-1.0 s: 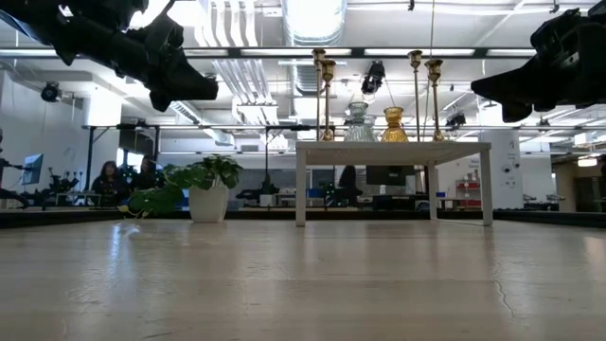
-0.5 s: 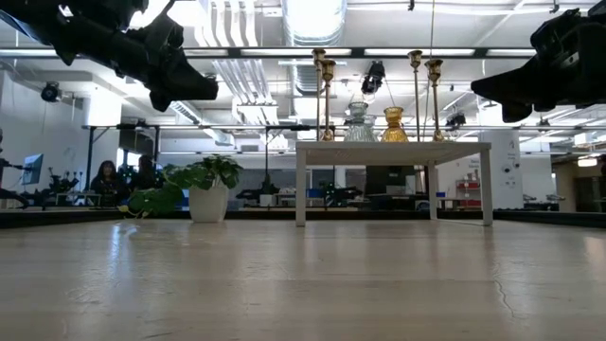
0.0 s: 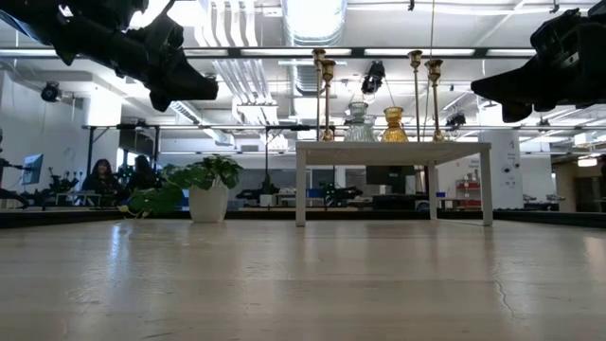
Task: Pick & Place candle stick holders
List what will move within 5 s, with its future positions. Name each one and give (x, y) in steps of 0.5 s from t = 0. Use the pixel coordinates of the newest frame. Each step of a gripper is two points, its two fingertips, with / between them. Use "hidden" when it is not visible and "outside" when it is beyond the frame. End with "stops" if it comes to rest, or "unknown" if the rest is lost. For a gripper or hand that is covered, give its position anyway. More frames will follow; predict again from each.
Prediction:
robot's left gripper: (212, 93)/(213, 89) (200, 75)/(200, 69) (154, 45)/(150, 40) (151, 91)/(146, 88) (147, 93)/(141, 89) stops

